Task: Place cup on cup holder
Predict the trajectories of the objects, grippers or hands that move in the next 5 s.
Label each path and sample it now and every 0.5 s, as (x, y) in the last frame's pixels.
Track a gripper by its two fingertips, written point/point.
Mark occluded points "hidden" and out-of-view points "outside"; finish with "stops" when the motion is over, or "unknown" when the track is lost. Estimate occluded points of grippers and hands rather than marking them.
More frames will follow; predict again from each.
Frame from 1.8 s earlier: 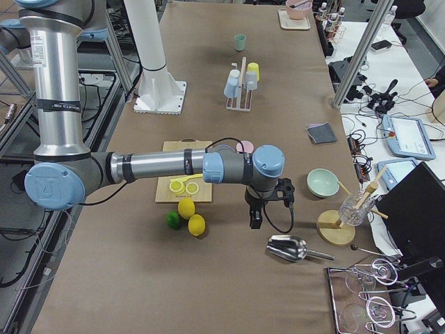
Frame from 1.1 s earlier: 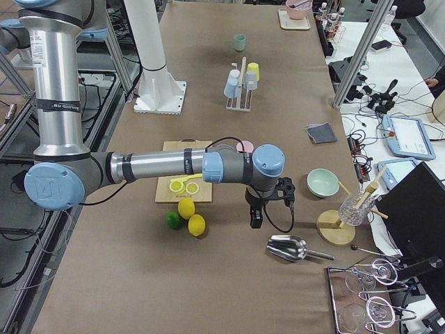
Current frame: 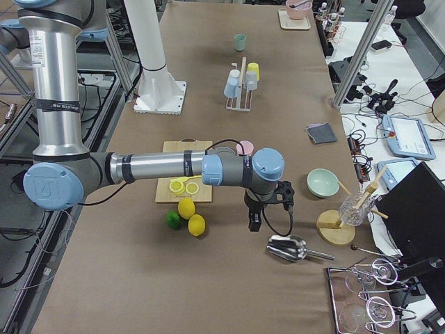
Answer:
robot's left gripper: (256, 1)/(254, 7) (255, 0)/(253, 6) outside/(259, 5) (272, 1)/(270, 9) (276, 4)/(275, 12) (279, 2)/(279, 11) (279, 7)/(280, 16) (278, 17)/(279, 26) (272, 29)/(272, 37) (263, 35)/(264, 43) (255, 39)/(255, 47)
robot's right gripper: (251, 203)/(252, 227) (252, 199)/(254, 223) (262, 186)/(266, 208) (278, 160)/(283, 179) (285, 145)/(289, 163) (278, 138)/(280, 155) (266, 142)/(268, 158) (258, 145)/(261, 161) (252, 144)/(255, 159) (248, 145)/(251, 160) (247, 146)/(250, 160)

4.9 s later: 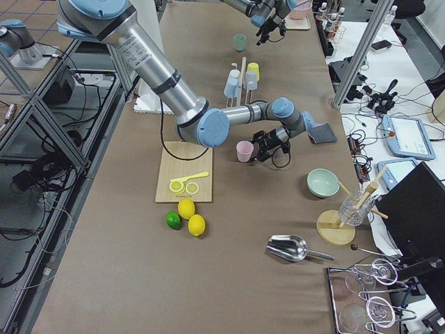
pink cup: (245, 151) (245, 151) (245, 151) (245, 151) (245, 151) (244, 151) (243, 151) (252, 142) (262, 133) (271, 123) (281, 110)
robot's left gripper: (257, 38)/(257, 46) (250, 38)/(250, 47) (247, 36)/(246, 45) (245, 38)/(245, 47) (245, 39)/(244, 47) (244, 40)/(244, 48) (243, 40)/(242, 49) (243, 41)/(242, 49) (241, 43)/(241, 49) stops
robot's right gripper: (247, 146)/(250, 160) (246, 146)/(249, 160) (244, 146)/(247, 161) (243, 148)/(246, 162) (242, 148)/(245, 163) (241, 148)/(244, 163) (240, 149)/(242, 163) (240, 151)/(241, 161) (251, 144)/(252, 155) (267, 126)/(270, 137) (287, 111)/(292, 122)

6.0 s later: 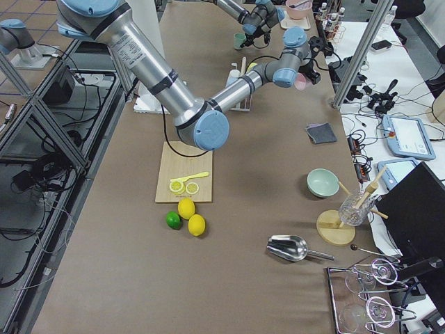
pink cup: (301, 81) (288, 73) (274, 65) (268, 65) (265, 67) (261, 70) (257, 70) (253, 71) (253, 72) stops
mint green cup: (239, 42) (245, 37) (250, 33) (255, 30) (261, 28) (267, 26) (274, 24) (281, 22) stops
robot's left gripper: (241, 43)/(241, 48) (244, 41)/(244, 47) (250, 36)/(251, 42) (257, 29)/(258, 34) (263, 29)/(264, 34) (269, 28)/(270, 32) (278, 27)/(280, 30) (284, 24)/(287, 27) (284, 25)/(286, 27) (283, 25)/(285, 26) (284, 22)/(284, 21)
robot's right gripper: (305, 76)/(315, 84) (288, 68)/(298, 75) (271, 60)/(281, 67) (263, 62)/(273, 69) (261, 67)/(271, 74) (260, 66)/(270, 73) (253, 66)/(262, 74) stops

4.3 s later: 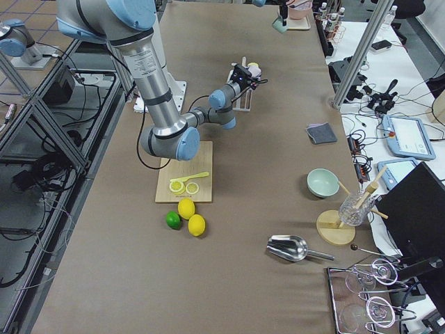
pink cup: (253, 72) (254, 72) (251, 83) (250, 88) (250, 88) hidden hidden hidden hidden hidden hidden
mint green cup: (280, 25) (280, 21) (278, 23) (272, 27) (261, 32) (250, 34) (241, 34) (243, 40) (245, 47) (245, 50) (244, 51)
robot's left gripper: (283, 26)/(285, 28) (283, 23)/(284, 22) (283, 26)/(283, 23) (280, 29)/(278, 25) (267, 39)/(263, 34) (257, 35)/(252, 28) (246, 38)/(238, 31) (240, 46)/(232, 39) (250, 50)/(242, 44) (256, 49)/(249, 43) (255, 50)/(248, 44)
robot's right gripper: (251, 68)/(261, 75) (252, 67)/(261, 74) (252, 67)/(262, 74) (250, 66)/(263, 76) (259, 61)/(273, 71) (275, 57)/(289, 68) (283, 62)/(297, 72) (293, 67)/(306, 78) (300, 82)/(311, 94) (300, 93)/(310, 103) (289, 105)/(297, 116)

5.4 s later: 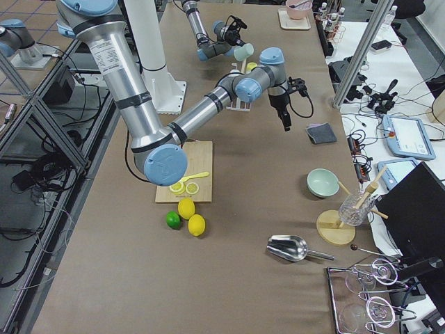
mint green cup: (243, 52) (239, 55) (236, 56) (237, 55) (237, 54) (238, 54) (240, 56) (240, 57) (238, 59) (237, 61) (235, 66)
robot's left gripper: (251, 53)/(244, 47) (248, 53)/(241, 48) (243, 58)/(235, 53) (242, 59)/(235, 54) (242, 58)/(235, 52) (246, 54)/(238, 49) (247, 56)/(240, 51) (248, 58)/(240, 53) (248, 59)/(241, 54) (250, 57)/(241, 51) (252, 55)/(243, 49)
robot's right gripper: (282, 117)/(288, 130) (277, 132)/(285, 146) (272, 151)/(280, 166) (267, 172)/(276, 191) (261, 187)/(267, 209) (254, 194)/(256, 219) (249, 201)/(250, 226) (248, 203)/(248, 229) stops

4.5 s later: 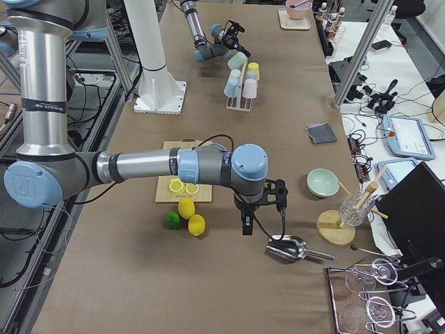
robot's left gripper: (250, 57)/(242, 52) (252, 55)/(242, 49) (264, 48)/(255, 43) (283, 45)/(279, 47) (286, 49)/(284, 55) (281, 51)/(281, 59) (275, 44)/(276, 53) (275, 29)/(277, 38) (274, 18)/(275, 27) (260, 12)/(260, 21) (246, 3)/(244, 12)

